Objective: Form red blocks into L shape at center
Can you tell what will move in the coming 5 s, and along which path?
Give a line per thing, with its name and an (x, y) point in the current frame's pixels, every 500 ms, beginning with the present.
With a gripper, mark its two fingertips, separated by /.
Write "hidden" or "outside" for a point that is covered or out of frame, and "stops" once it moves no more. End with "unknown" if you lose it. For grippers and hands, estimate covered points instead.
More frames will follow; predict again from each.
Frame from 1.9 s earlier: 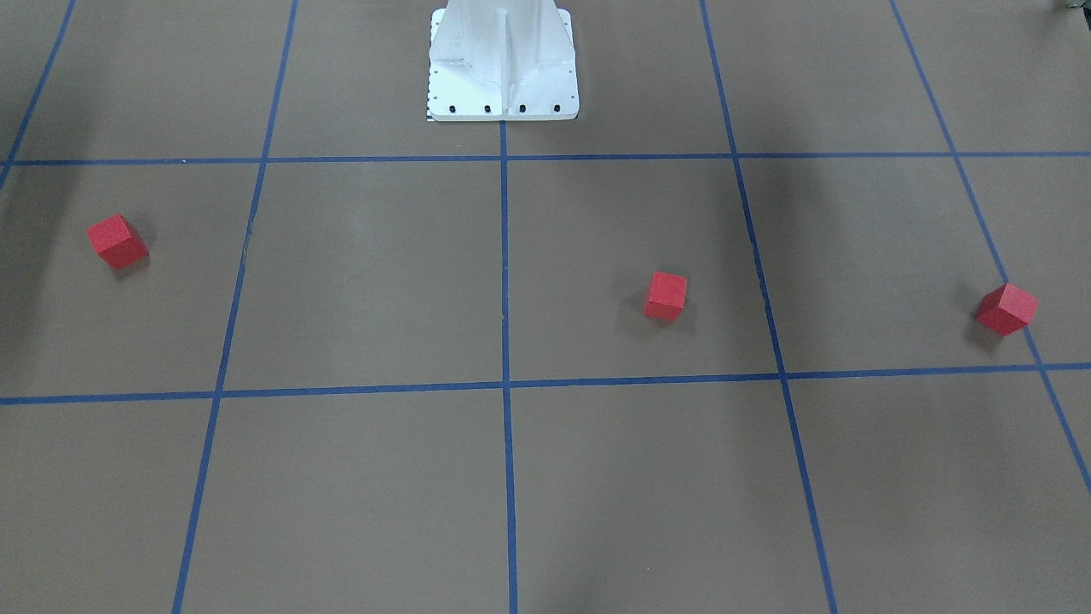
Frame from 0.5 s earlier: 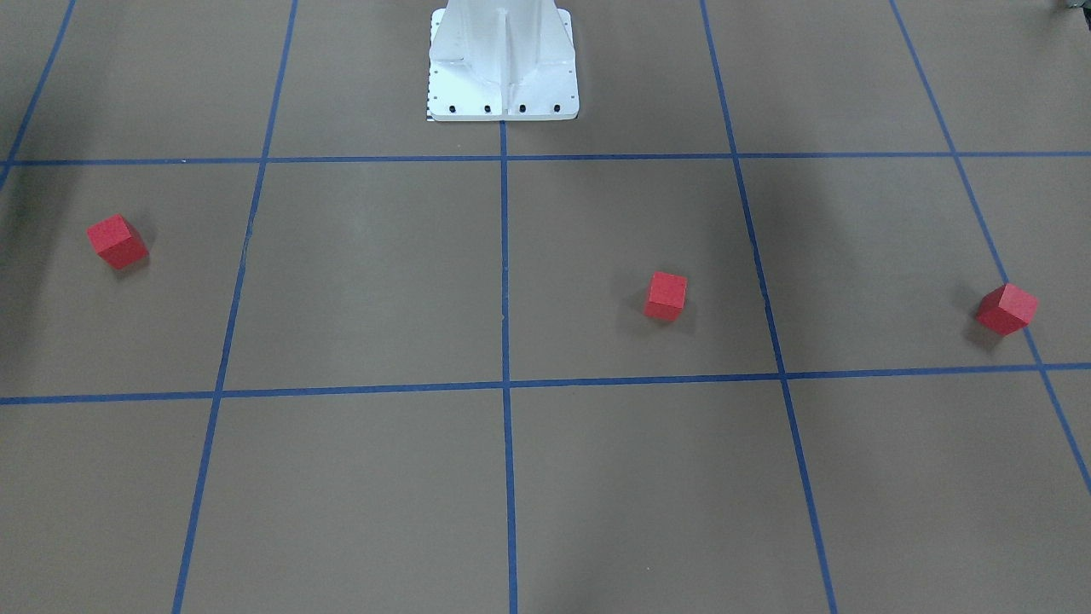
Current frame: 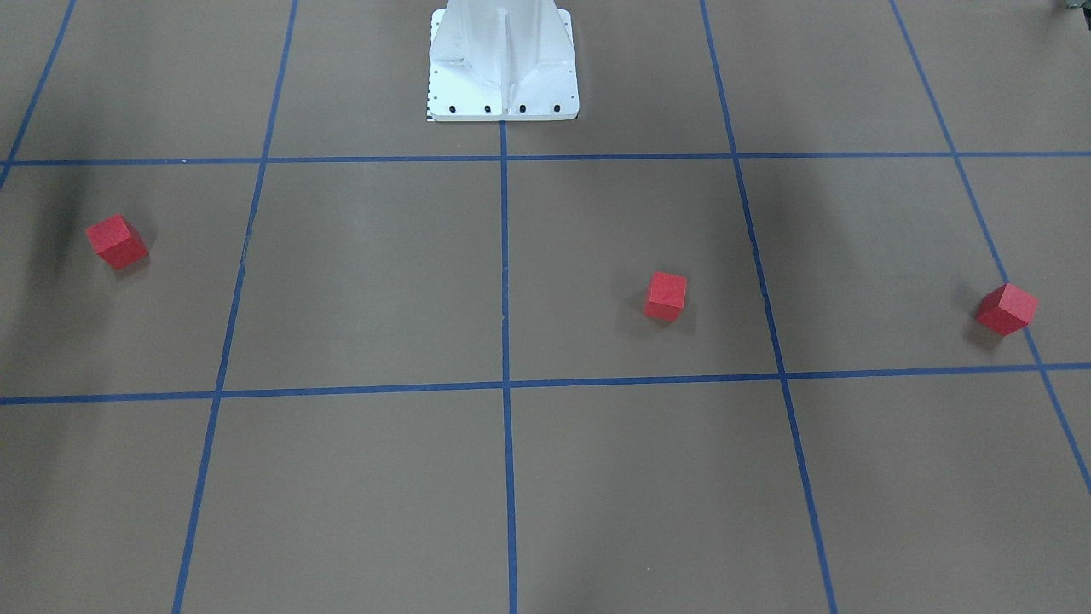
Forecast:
red block: (118, 242) (118, 242) (118, 242) (118, 242) (120, 243) (124, 244) (208, 269) (317, 268) (430, 257) (507, 249) (506, 248)
robot's right gripper: (1, 263)/outside (118, 212)/(59, 242) (131, 215)/(71, 242) (131, 222)/(71, 249) (131, 224)/(77, 250) (137, 232)/(103, 249) (224, 261)/(189, 276) (393, 250)/(358, 257) (508, 241)/(474, 242) (522, 244)/(489, 244) (519, 244)/(485, 244)

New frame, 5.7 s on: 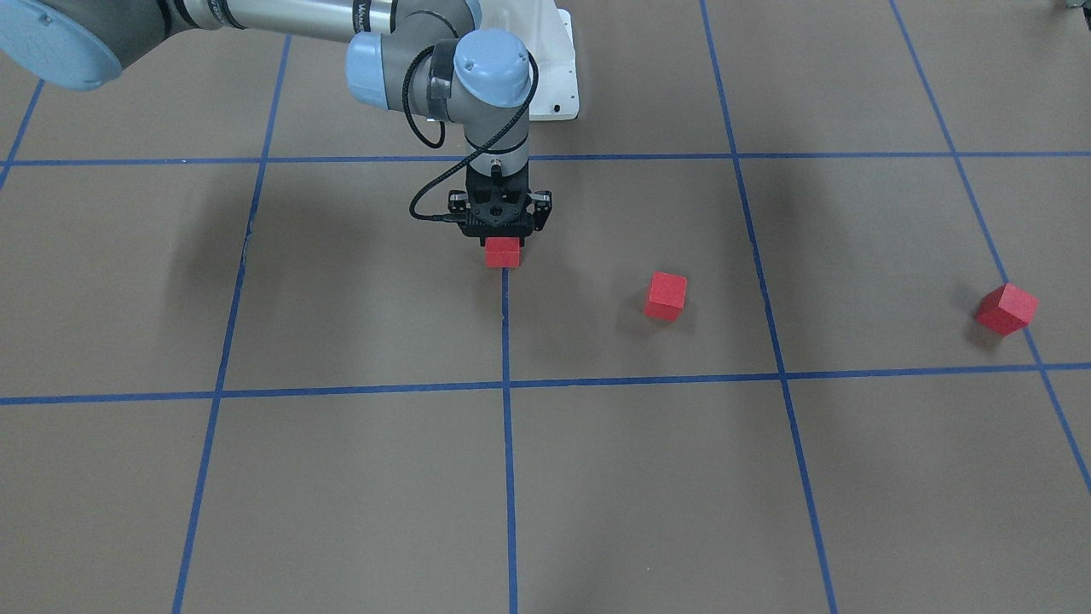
robot's left gripper: outside outside outside outside (1083, 300)/(1004, 268) (846, 302)/(782, 270) (733, 290)/(673, 263) (707, 308)/(648, 291) (698, 306)/(641, 292) (692, 303)/(636, 290) (685, 304)/(636, 294)
robot's right gripper: (518, 243)/(485, 243) (519, 241)/(486, 241) (528, 237)/(479, 238) (522, 250)/(460, 250) (398, 302)/(324, 307) (191, 334)/(102, 354) (4, 311)/outside outside stops

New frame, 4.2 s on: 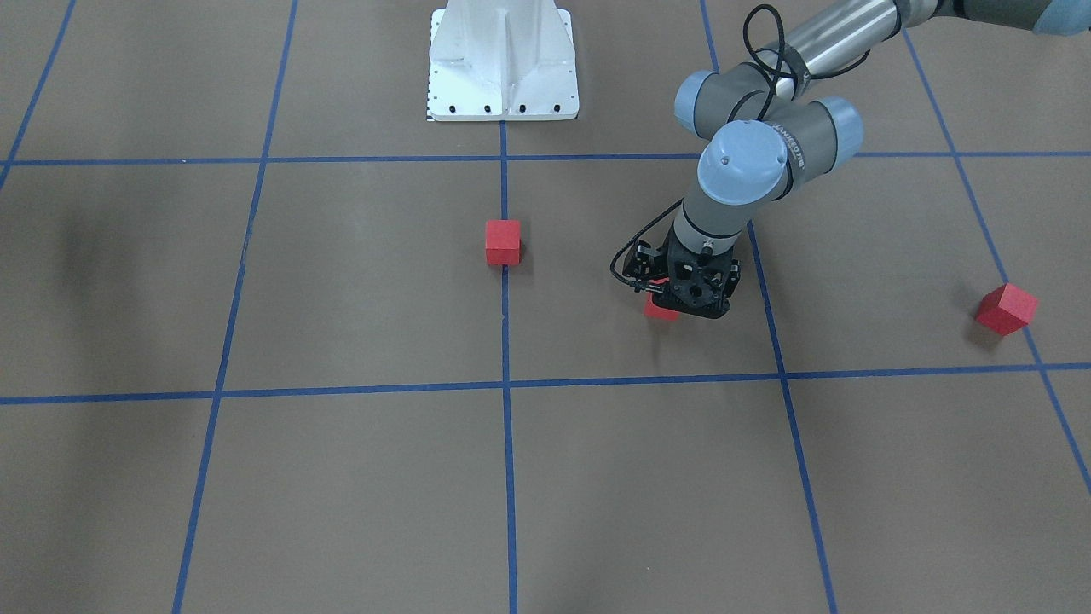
red block: (666, 297) (666, 297) (666, 297) (664, 298) (620, 293) (580, 288) hidden hidden (506, 273) stops
robot's left gripper: (695, 304)/(638, 290) (688, 303)/(636, 292) (685, 305)/(636, 294) (678, 307)/(646, 300) (658, 308)/(625, 301) (577, 307)/(541, 302) (535, 290)/(500, 287) (522, 278)/(488, 276) stops

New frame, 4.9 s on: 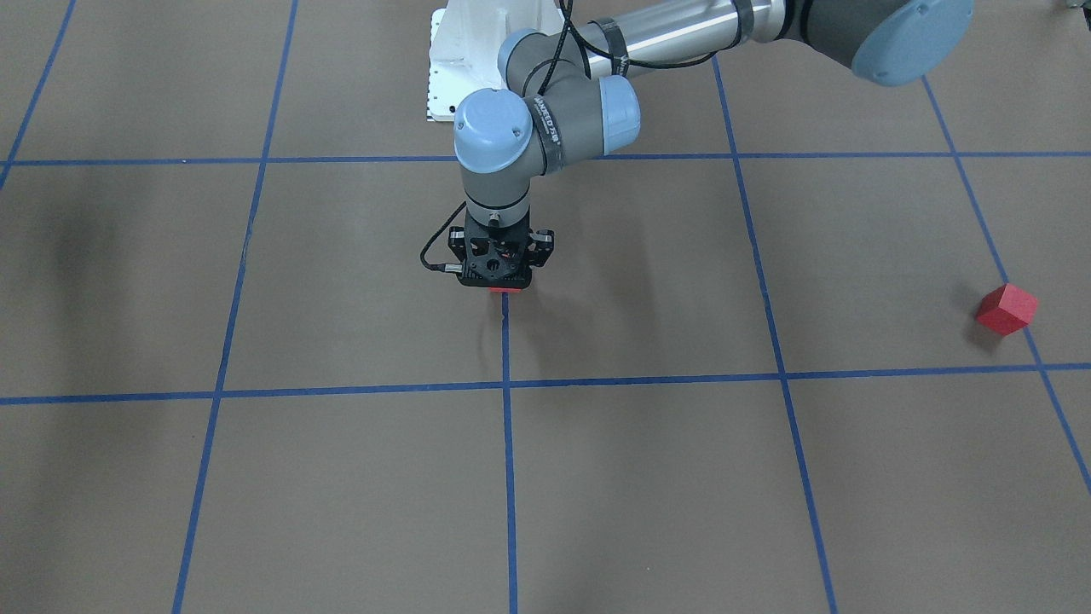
robot's left gripper: (518, 276)/(484, 274) (518, 276)/(484, 274) (518, 277)/(485, 275) (515, 276)/(482, 274) (515, 276)/(481, 275) (514, 276)/(481, 275) (515, 277)/(482, 275) (515, 277)/(482, 275) (516, 277)/(482, 275) (518, 277)/(479, 275) (523, 272)/(463, 267)

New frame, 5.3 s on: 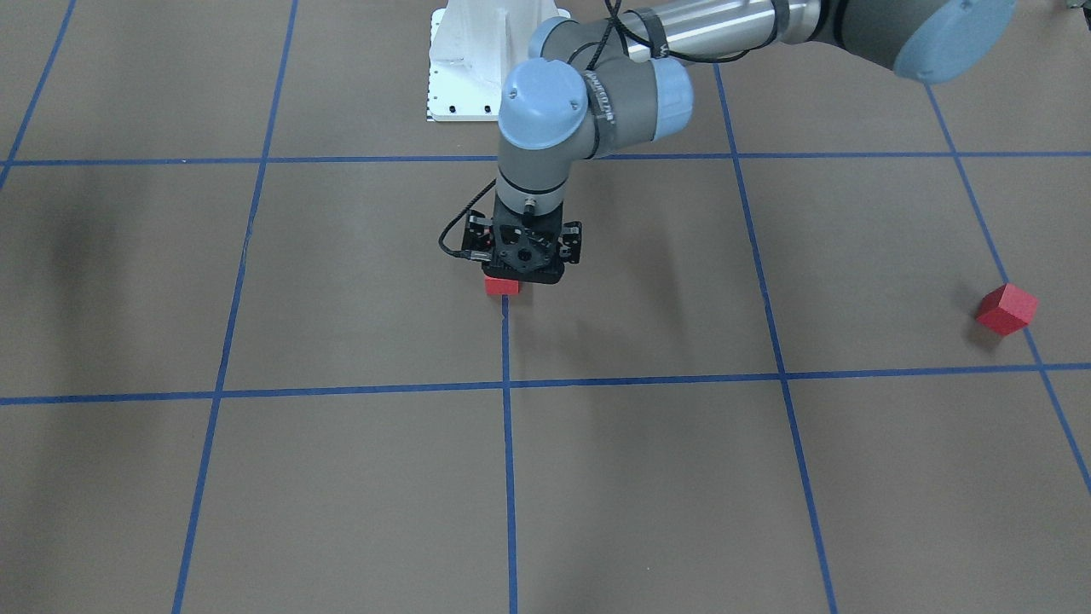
robot's left gripper: (548, 274)/(486, 266) (723, 302)/(661, 283) (914, 314)/(851, 287) (1013, 294)/(954, 266) (1036, 285)/(980, 259) (1040, 294)/(983, 269) (1049, 315)/(991, 291) (1050, 317)/(992, 292) (1047, 318)/(991, 291) (1045, 318)/(990, 292) (1037, 318)/(990, 294)

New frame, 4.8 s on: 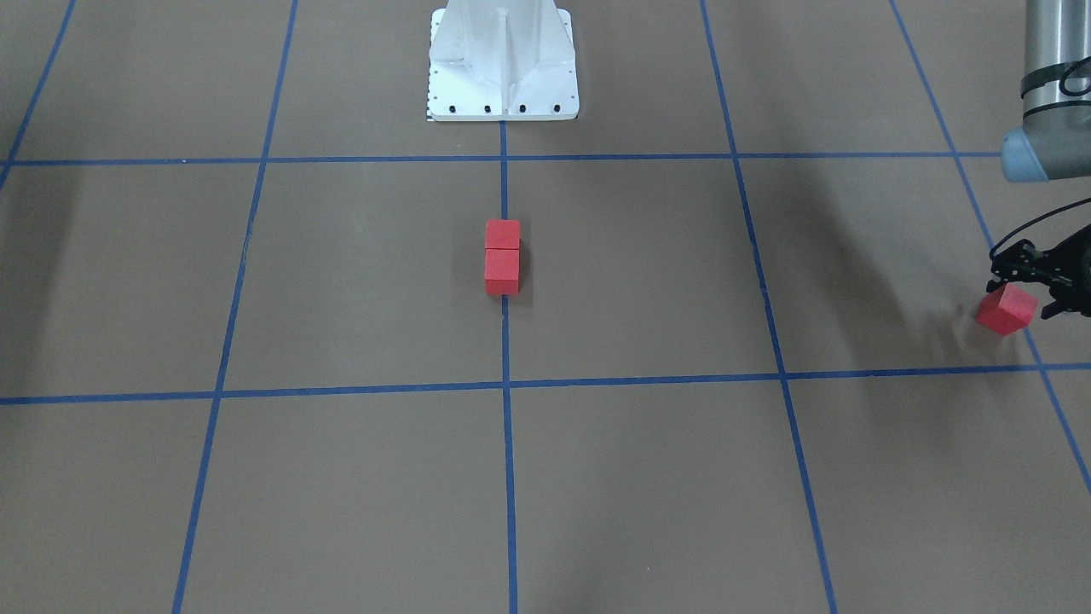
red block: (1006, 309) (997, 311) (988, 313) (978, 316) (900, 321) (822, 326) (746, 324) (676, 307) (605, 290) (561, 277) (546, 267)
robot's left gripper: (1041, 318)/(989, 293) (1037, 318)/(990, 294) (1021, 316)/(990, 299) (1000, 324)/(968, 301) (975, 345)/(936, 320) (869, 346)/(837, 317) (755, 343)/(737, 312) (656, 325)/(646, 292) (601, 307)/(595, 274) (566, 292)/(562, 261) (548, 282)/(545, 251)

